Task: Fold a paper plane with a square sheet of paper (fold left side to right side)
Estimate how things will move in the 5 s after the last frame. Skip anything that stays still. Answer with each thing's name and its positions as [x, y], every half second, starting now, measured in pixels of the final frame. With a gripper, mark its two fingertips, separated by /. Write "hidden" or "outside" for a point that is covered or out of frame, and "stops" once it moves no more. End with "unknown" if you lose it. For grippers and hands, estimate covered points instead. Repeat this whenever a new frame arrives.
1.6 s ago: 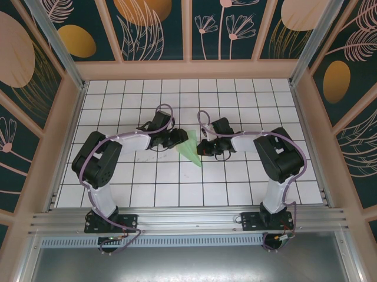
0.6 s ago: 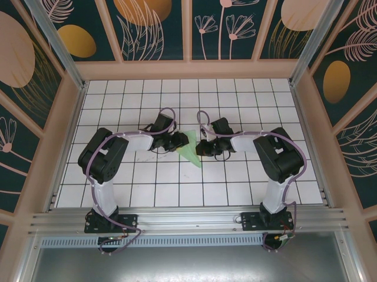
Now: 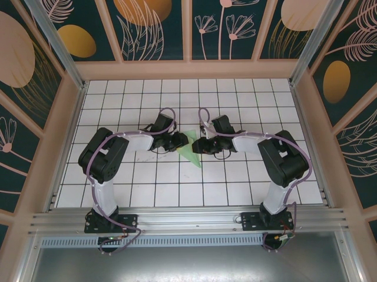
robot's left gripper: [183, 146]/[187, 143] [183, 146]/[187, 143] [183, 146]/[187, 143] [183, 146]/[187, 143] [183, 146]/[187, 143] [183, 146]/[187, 143] [187, 135]/[189, 134] [190, 140]/[193, 139] [188, 142]/[190, 141] stops
robot's right gripper: [192, 150]/[196, 150] [191, 145]/[195, 146] [193, 146]/[193, 146] [195, 148]/[195, 148] [196, 148]/[196, 148] [197, 148]/[197, 148] [196, 148]/[197, 148] [196, 148]/[197, 148] [196, 148]/[197, 148] [196, 141]/[201, 142] [192, 151]/[193, 151]

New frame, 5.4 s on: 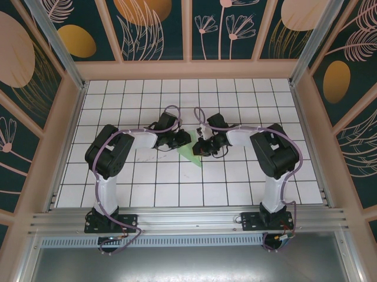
robot's right gripper: [193, 155]/[194, 155] [193, 156]/[194, 157] [195, 158]/[196, 158] [190, 152]/[192, 152] [193, 159]/[194, 159] [195, 163]/[196, 163] [196, 164]/[197, 164] [198, 166]/[199, 167] [201, 159]/[201, 159] [197, 158]/[197, 158] [197, 158]/[197, 158]

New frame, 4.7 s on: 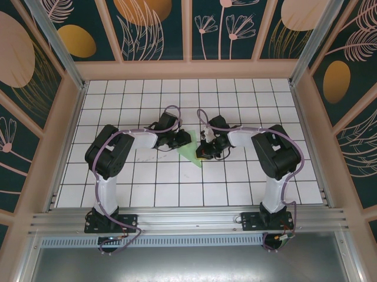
green folded paper: [188, 146] [188, 146] [188, 146] [188, 146] [188, 146] [188, 146] [188, 146] [188, 146] [188, 146] [189, 145] [192, 132]
robot's left gripper: [187, 142]/[190, 141] [187, 141]/[189, 140] [194, 150]/[195, 149] [192, 151]/[192, 151] [185, 143]/[186, 143] [177, 135]/[179, 134] [167, 129]/[171, 128] [169, 137]/[176, 134] [176, 145]/[182, 142] [180, 141]/[186, 137] [187, 135]/[188, 135]
robot's right gripper: [197, 158]/[197, 158] [197, 158]/[197, 158] [197, 158]/[198, 158] [197, 158]/[198, 158] [198, 158]/[198, 158] [198, 158]/[198, 158] [196, 158]/[197, 158] [196, 137]/[205, 138] [195, 141]/[196, 141] stops

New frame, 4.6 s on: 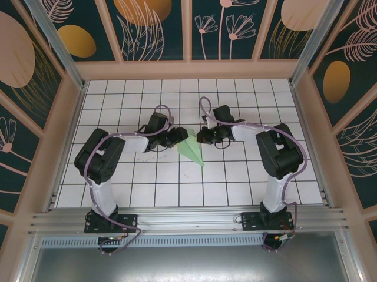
green folded paper: [189, 145] [192, 129] [195, 112] [198, 99] [200, 99] [202, 99] [205, 129] [204, 140] [204, 144] stops
robot's left gripper: [181, 140]/[188, 136] [187, 134]/[187, 134] [189, 97]/[189, 97] [194, 85]/[194, 85] [195, 91]/[195, 91] [164, 94]/[173, 92] [137, 101]/[148, 98] [141, 103]/[152, 101] [149, 120]/[159, 114] [174, 134]/[183, 129] [191, 135]/[197, 131]
robot's right gripper: [197, 140]/[197, 140] [198, 138]/[204, 139] [217, 121]/[226, 124] [207, 117]/[210, 116] [205, 108]/[206, 107] [208, 104]/[209, 104] [208, 133]/[209, 132] [203, 147]/[206, 145] [194, 153]/[206, 146] [216, 124]/[234, 125] [225, 123]/[239, 129]

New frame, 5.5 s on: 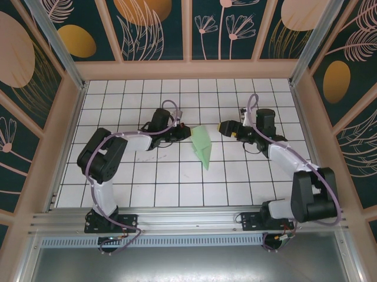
green folded paper: [201, 145] [201, 149] [200, 154] [200, 156] [200, 156] [196, 154] [191, 152] [191, 152] [191, 152] [191, 152] [196, 149]
robot's left gripper: [191, 133]/[191, 133] [191, 141]/[191, 141] [191, 142]/[191, 142] [191, 142]/[191, 142] [181, 135]/[189, 137] [188, 148]/[197, 154] [193, 161]/[205, 170] [188, 163]/[199, 169] [191, 165]/[195, 168] [193, 166]/[193, 166] [197, 158]/[198, 158]
robot's right gripper: [218, 127]/[228, 131] [210, 135]/[215, 136] [205, 141]/[208, 142] [206, 142]/[207, 142] [208, 141]/[208, 141] [202, 136]/[202, 136] [201, 139]/[201, 139] [201, 139]/[201, 139] [201, 139]/[202, 140] [202, 136]/[205, 138] [216, 127]/[224, 131]

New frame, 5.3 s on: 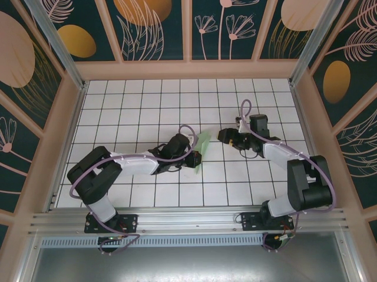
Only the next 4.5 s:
robot's right gripper: [217, 136]/[225, 140] [213, 143]/[221, 146] [204, 146]/[211, 149] [203, 144]/[209, 147] [202, 143]/[207, 146] [202, 143]/[207, 146] [202, 143]/[207, 146] [203, 137]/[211, 142] [199, 134]/[207, 139] [198, 133]/[207, 138]

